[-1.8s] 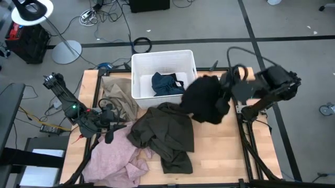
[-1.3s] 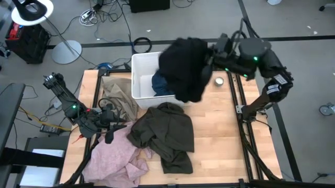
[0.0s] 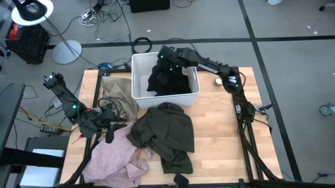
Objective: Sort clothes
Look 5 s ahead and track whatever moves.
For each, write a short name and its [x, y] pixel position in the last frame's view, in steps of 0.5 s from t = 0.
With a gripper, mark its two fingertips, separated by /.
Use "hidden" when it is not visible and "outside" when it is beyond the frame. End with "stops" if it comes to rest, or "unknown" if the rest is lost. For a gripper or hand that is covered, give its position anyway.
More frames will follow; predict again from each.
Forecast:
pink garment: [116, 157] [116, 157] [116, 157] [116, 157] [116, 157] [116, 157] [118, 159] [119, 159] [122, 156] [133, 144] [146, 121]
robot's left gripper: [127, 121]/[127, 125] [127, 121]/[128, 126] [128, 118]/[128, 123] [126, 128]/[127, 131] [119, 145]/[121, 149] [118, 149]/[120, 152] [125, 154]/[125, 155] [125, 152]/[125, 152] [128, 139]/[128, 139] [139, 118]/[139, 118] [153, 87]/[153, 87]
robot's right gripper: [164, 74]/[164, 73] [163, 87]/[166, 85] [163, 81]/[168, 77] [168, 74]/[173, 69] [177, 76]/[181, 70] [189, 94]/[193, 84] [200, 116]/[206, 107] [206, 132]/[210, 127] [208, 136]/[208, 136] [208, 134]/[208, 134] [207, 138]/[207, 138]

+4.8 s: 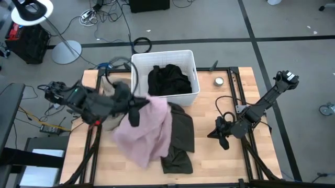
pink garment: [144, 131] [149, 101] [152, 72] [157, 84] [157, 92] [155, 94] [155, 93] [155, 91] stops
robot's left gripper: [150, 99]/[150, 99] [153, 56]/[153, 56] [140, 14]/[140, 14] [154, 46]/[154, 46] [169, 73]/[169, 73] [169, 85]/[169, 85] [169, 82]/[171, 86] [170, 72]/[173, 76] [159, 71]/[162, 76] [143, 65]/[147, 71] [132, 81]/[137, 86]
robot's right gripper: [208, 137]/[208, 137] [207, 138]/[207, 138] [205, 134]/[205, 134] [201, 125]/[201, 125] [199, 119]/[199, 119] [198, 118]/[198, 118] [198, 118]/[198, 118] [198, 120]/[198, 120] stops

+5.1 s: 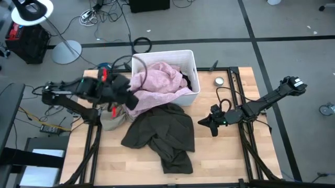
pink garment: [155, 89] [155, 89] [155, 88] [156, 88] [157, 85] [160, 83] [162, 80] stops
robot's left gripper: [131, 85]/[136, 90] [128, 104]/[133, 108] [133, 111]/[137, 115] [135, 106]/[138, 108] [136, 105]/[136, 105] [136, 82]/[136, 82] [160, 65]/[160, 65] [174, 60]/[174, 60] [175, 81]/[175, 81] [175, 87]/[175, 87] [173, 81]/[174, 83]
robot's right gripper: [198, 123]/[198, 123] [198, 123]/[198, 123] [198, 123]/[198, 123] [198, 123]/[198, 123] [198, 123]/[198, 123] [198, 123]/[198, 123] [198, 123]/[198, 123] [198, 121]/[198, 121] [197, 115]/[197, 115] stops

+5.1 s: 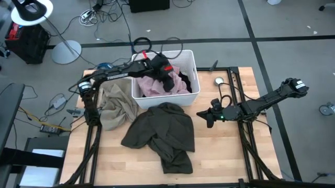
dark olive garment: [164, 135] [164, 135] [164, 135] [164, 135] [164, 135] [165, 135] [166, 136] [167, 139] [172, 133] [175, 118] [176, 95]
robot's left gripper: [172, 79]/[174, 81] [165, 78]/[166, 81] [151, 96]/[152, 99] [144, 115]/[146, 118] [137, 126]/[139, 128] [139, 130]/[139, 130] [152, 128]/[152, 128] [164, 129]/[164, 129] [169, 121]/[169, 121] [174, 107]/[174, 107] [173, 82]/[173, 82]
robot's right gripper: [197, 114]/[197, 114] [197, 121]/[197, 121] [197, 125]/[197, 125] [203, 124]/[203, 124] [208, 127]/[208, 127] [193, 130]/[193, 130] [175, 134]/[175, 134] [166, 135]/[166, 135] [171, 129]/[171, 129] [178, 117]/[178, 117] [178, 90]/[178, 90]

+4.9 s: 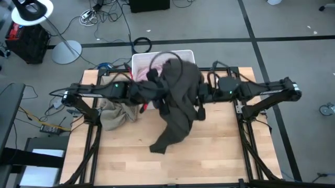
dark olive garment: [178, 99] [168, 80] [165, 79] [165, 85] stops
robot's left gripper: [175, 88]/[175, 88] [163, 62]/[163, 62] [157, 63]/[157, 63] [156, 79]/[156, 79] [151, 78]/[151, 78] [157, 65]/[157, 65] [158, 74]/[158, 74] [155, 82]/[155, 82] [154, 70]/[154, 70] [139, 76]/[139, 76] [139, 102]/[139, 102]
robot's right gripper: [179, 97]/[179, 97] [172, 65]/[172, 65] [166, 64]/[166, 64] [167, 76]/[167, 76] [178, 73]/[178, 73] [173, 60]/[173, 60] [167, 82]/[167, 82] [171, 87]/[171, 87] [180, 72]/[180, 72] [197, 86]/[197, 86] [208, 109]/[208, 109]

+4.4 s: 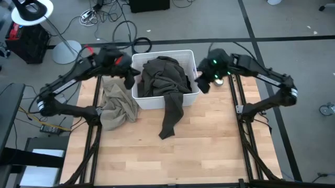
dark olive garment: [165, 86] [165, 86] [165, 86] [165, 86] [165, 86] [165, 87] [165, 87] [166, 85] [166, 81] [164, 77] [163, 78]
robot's left gripper: [141, 72]/[141, 72] [138, 97]/[138, 97] [143, 114]/[143, 114] [143, 121]/[143, 121] [139, 128]/[139, 128] [136, 130]/[136, 130] [136, 130]/[136, 130] [137, 125]/[137, 125] [135, 120]/[135, 120] [132, 116]/[132, 116] [133, 118]/[133, 118]
robot's right gripper: [194, 81]/[194, 81] [207, 105]/[207, 105] [200, 126]/[200, 125] [187, 128]/[188, 125] [176, 129]/[179, 125] [164, 127]/[167, 123] [163, 127]/[163, 127] [175, 117]/[176, 117] [177, 83]/[177, 83] [168, 61]/[168, 61] [166, 83]/[166, 83]

